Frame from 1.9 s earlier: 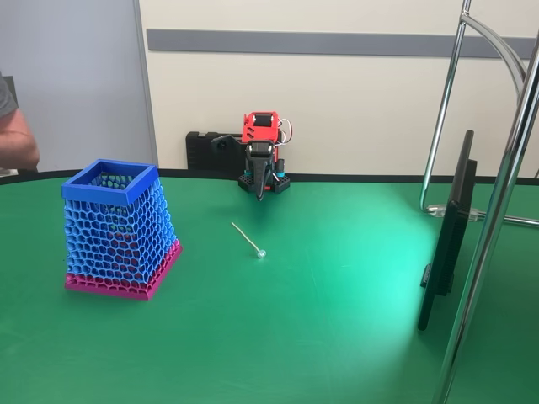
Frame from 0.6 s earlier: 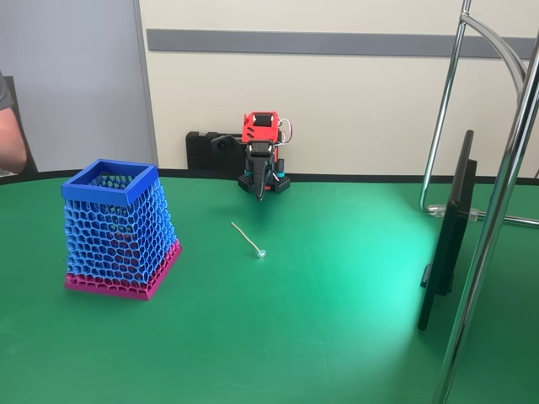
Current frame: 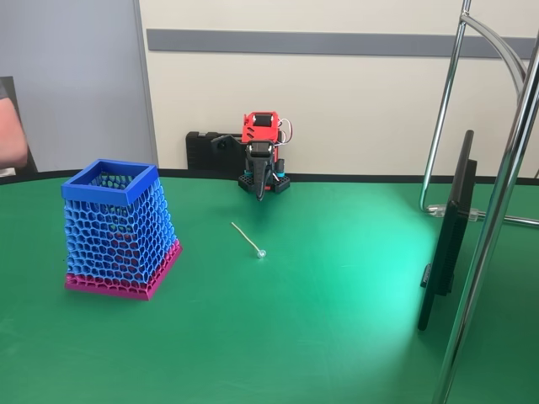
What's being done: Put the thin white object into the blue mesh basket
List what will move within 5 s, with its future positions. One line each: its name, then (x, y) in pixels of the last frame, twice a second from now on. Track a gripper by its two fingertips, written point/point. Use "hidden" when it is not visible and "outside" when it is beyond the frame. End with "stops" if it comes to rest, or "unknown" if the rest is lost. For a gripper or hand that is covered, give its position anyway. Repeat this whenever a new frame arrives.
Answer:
gripper: (259, 202)/(259, 202) (259, 202)/(259, 202) (259, 202)/(259, 202) (257, 204)/(257, 204) (259, 208)/(259, 208) (262, 216)/(262, 216) (262, 224)/(262, 224) (262, 234)/(254, 235) (264, 242)/(257, 243) (263, 248)/(256, 249) (263, 253)/(255, 254)

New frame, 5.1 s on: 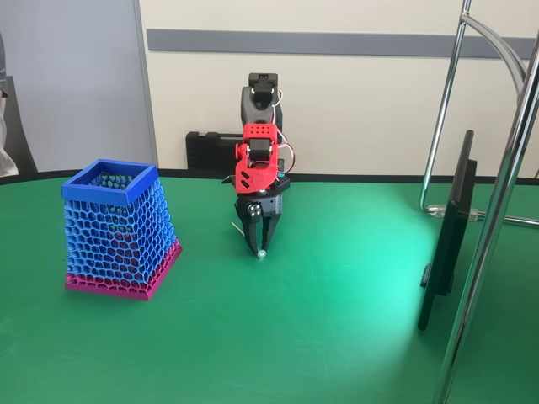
thin white stick with ball end: (248, 240) (248, 240) (247, 240) (246, 241) (238, 229) (219, 200) (200, 171) (149, 132) (128, 141) (116, 156) (105, 176)
gripper: (262, 254)/(255, 255) (261, 255)/(253, 257) (261, 255)/(258, 256) (261, 254)/(259, 255) (265, 248)/(265, 248) (258, 222)/(258, 222) (234, 173)/(234, 173) (169, 124)/(168, 124) (137, 130)/(137, 130) (106, 151)/(106, 151) (98, 152)/(91, 147)

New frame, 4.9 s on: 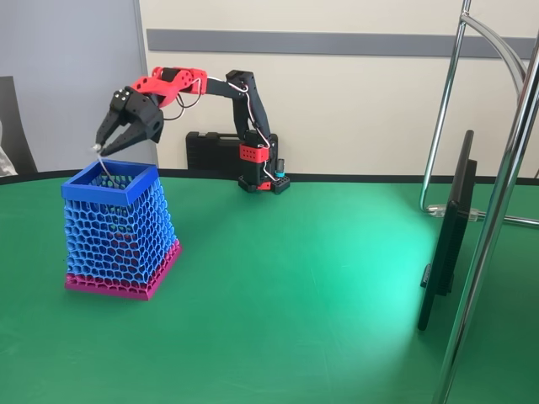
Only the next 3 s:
thin white stick with ball end: (106, 168) (103, 209) stops
gripper: (97, 155)/(92, 152) (107, 143)/(99, 137) (159, 134)/(152, 128) (226, 157)/(223, 152) (246, 180)/(245, 176) (252, 197)/(252, 196) (253, 201)/(253, 201)

